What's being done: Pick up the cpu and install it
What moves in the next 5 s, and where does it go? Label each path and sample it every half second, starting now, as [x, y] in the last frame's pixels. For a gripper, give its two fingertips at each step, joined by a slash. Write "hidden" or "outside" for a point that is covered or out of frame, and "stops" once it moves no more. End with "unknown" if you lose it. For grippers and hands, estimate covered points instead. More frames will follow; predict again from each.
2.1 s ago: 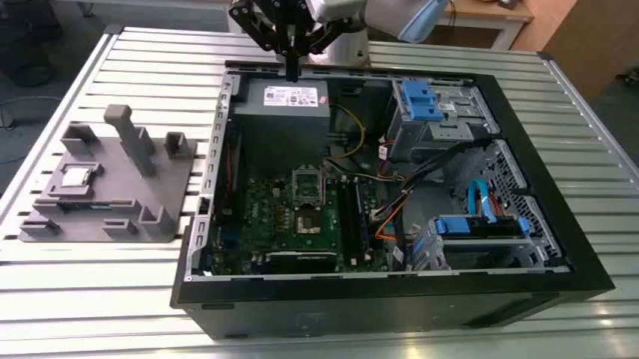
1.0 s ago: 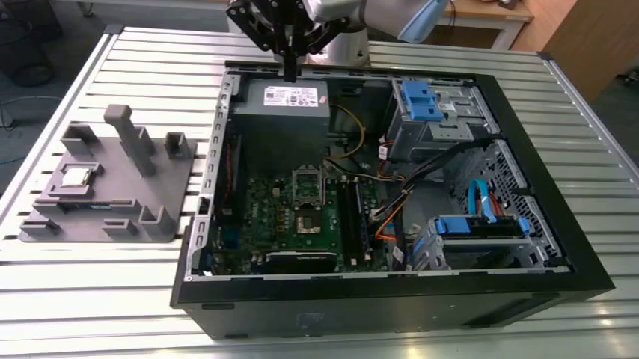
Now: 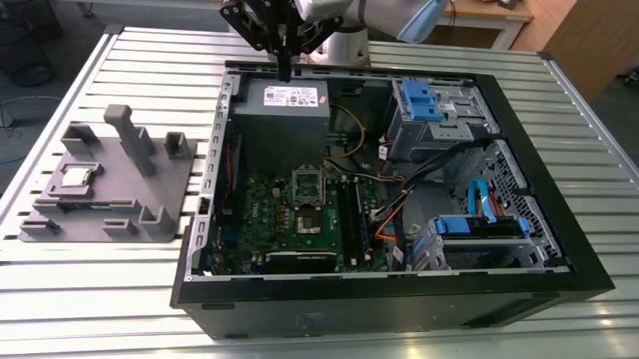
gripper: [287, 86]/[286, 86] [284, 86]/[284, 86] [283, 86]/[282, 86] [282, 86]/[281, 86] [279, 86]/[279, 86] [277, 85]/[276, 85] [274, 85]/[274, 85] stops

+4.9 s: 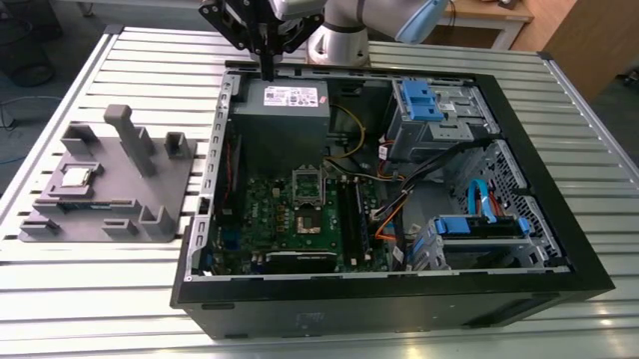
gripper: [271, 85]/[271, 85] [266, 85]/[266, 85] [258, 85]/[258, 85] [250, 84]/[249, 84] [242, 84]/[241, 84] [233, 84]/[233, 84] [226, 84]/[225, 84] [221, 84]/[220, 84] [219, 83]/[218, 83] stops

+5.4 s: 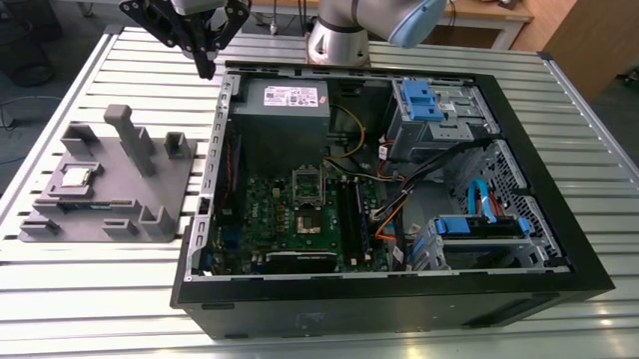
gripper: [212, 83]/[211, 83] [207, 83]/[206, 83] [201, 83]/[201, 83] [195, 83]/[195, 83] [189, 82]/[189, 82] [183, 82]/[183, 82] [177, 82]/[177, 82] [171, 82]/[171, 82] [167, 81]/[166, 81] stops

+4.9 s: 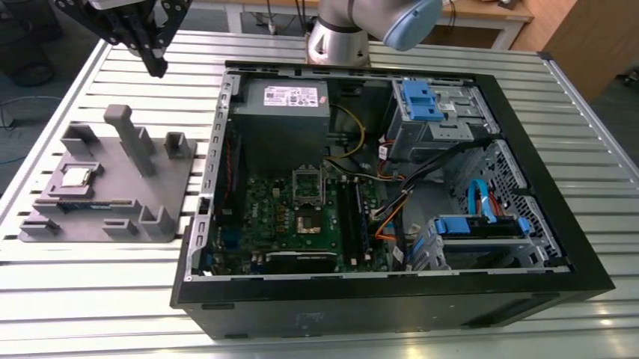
gripper: [164, 81]/[164, 81] [163, 81]/[163, 81] [162, 81]/[161, 81] [160, 81]/[160, 81] [159, 81]/[159, 81] [159, 81]/[158, 81] [157, 82]/[156, 82] [153, 83]/[152, 83] [148, 83]/[147, 83] [143, 83]/[142, 83] [139, 83]/[139, 83]

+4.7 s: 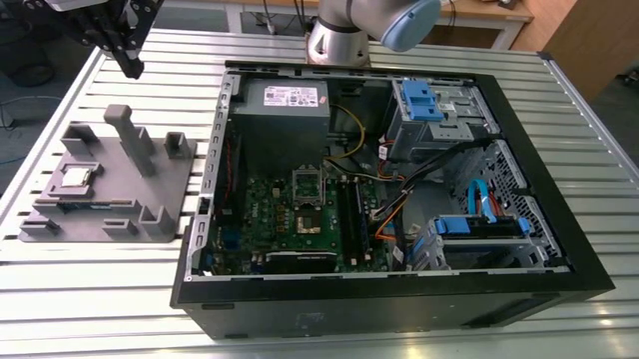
gripper: [141, 83]/[140, 83] [139, 83]/[139, 83] [135, 83]/[134, 83] [129, 83]/[128, 83] [122, 83]/[122, 83] [116, 84]/[115, 84] [109, 84]/[108, 84] [103, 84]/[102, 84] [96, 84]/[96, 84] [89, 84]/[89, 84] [81, 84]/[80, 84]

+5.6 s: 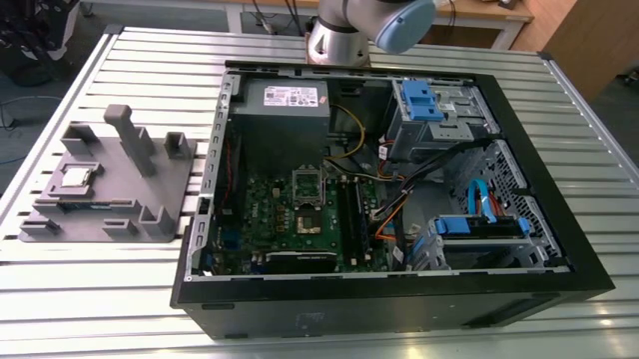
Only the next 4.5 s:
gripper: [72, 84]/[71, 84] [67, 86]/[66, 86] [66, 91]/[65, 91] [64, 97]/[64, 97] [61, 102]/[60, 102] [59, 106]/[58, 106] [57, 111]/[56, 111] [55, 116]/[55, 116] [54, 121]/[53, 121] [53, 126]/[52, 126]

